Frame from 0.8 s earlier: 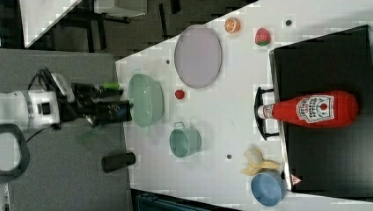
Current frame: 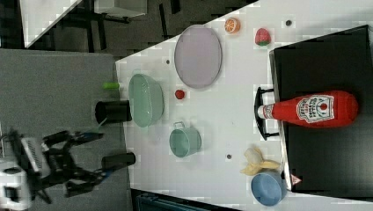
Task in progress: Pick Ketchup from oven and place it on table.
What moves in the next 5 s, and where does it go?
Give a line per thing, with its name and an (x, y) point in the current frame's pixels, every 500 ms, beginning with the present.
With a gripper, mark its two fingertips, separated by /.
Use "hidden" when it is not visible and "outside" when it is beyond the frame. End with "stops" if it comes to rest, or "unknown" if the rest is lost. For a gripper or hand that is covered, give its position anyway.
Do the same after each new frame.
red plush ketchup bottle: (314, 110) (314, 110) (314, 110) (314, 109) (315, 109) (314, 104) (312, 96) (282, 92) (235, 101) (187, 110) (164, 119)
black robot gripper: (104, 135)/(111, 171) (177, 122)/(185, 161) (250, 109)/(259, 152) (282, 101)/(289, 142) (299, 94)/(305, 133) (307, 87)/(312, 123) (305, 80)/(311, 114) (276, 77)/(282, 108) (230, 88)/(236, 112) (184, 98)/(189, 115) (162, 108)/(166, 120)

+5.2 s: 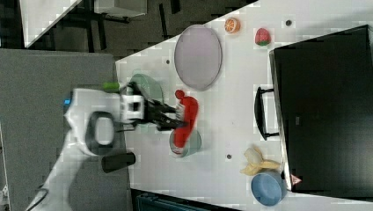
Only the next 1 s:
red plush ketchup bottle: (185, 123) (204, 126) (223, 129)
black robot gripper: (183, 112)/(188, 124) (195, 113)/(203, 128) (208, 114)/(218, 132)

